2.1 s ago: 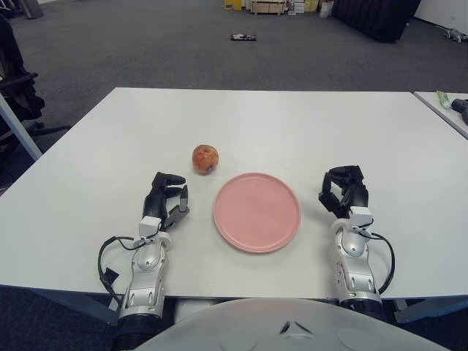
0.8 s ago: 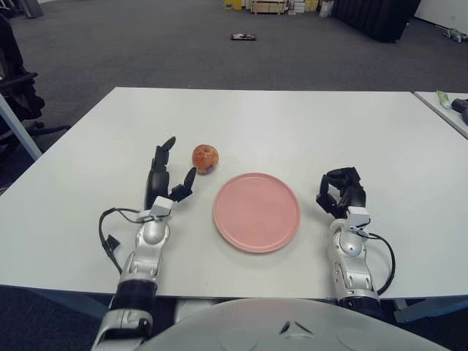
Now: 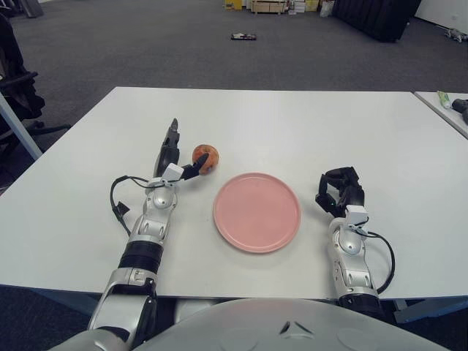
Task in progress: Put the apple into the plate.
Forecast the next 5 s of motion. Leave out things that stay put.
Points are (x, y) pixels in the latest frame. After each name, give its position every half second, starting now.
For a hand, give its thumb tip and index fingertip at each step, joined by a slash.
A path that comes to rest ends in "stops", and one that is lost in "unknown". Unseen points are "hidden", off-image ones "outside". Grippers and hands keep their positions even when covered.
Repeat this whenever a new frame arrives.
red apple: (205, 159) (205, 159) (206, 159) (208, 158) (209, 156) (208, 156) (208, 156) (207, 157) (206, 157) (206, 157) (209, 151)
left robot hand: (208, 154)/(175, 118) (214, 155)/(184, 123) (219, 161)/(192, 129) (223, 163)/(199, 131) (224, 160)/(202, 132) (223, 159)/(205, 136) (222, 158)/(208, 140) (221, 160)/(208, 140) (220, 161)/(209, 141) (219, 161)/(210, 140) (222, 157)/(213, 132)

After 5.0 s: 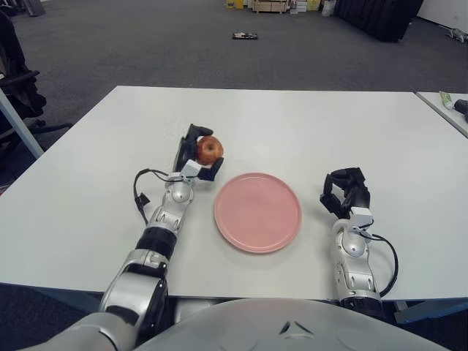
red apple: (209, 151) (219, 149) (241, 166) (255, 197) (260, 205) (264, 207) (266, 207) (266, 207) (266, 208) (261, 205) (258, 203)
left robot hand: (222, 157)/(213, 132) (233, 160)/(224, 128) (253, 183)/(251, 144) (262, 218)/(273, 180) (264, 225)/(281, 192) (267, 227)/(287, 195) (270, 228)/(292, 186) (272, 225)/(292, 175) (266, 221)/(285, 170) (249, 202)/(260, 156) (216, 179)/(216, 143)

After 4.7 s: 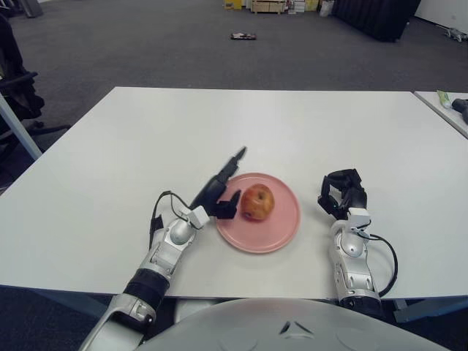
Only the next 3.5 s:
left robot hand: (240, 190)/(246, 147) (200, 172)/(196, 140) (185, 165)/(186, 147) (182, 170)/(183, 162) (185, 173)/(184, 166) (188, 176)/(186, 170) (189, 178)/(188, 172) (191, 179)/(189, 173)

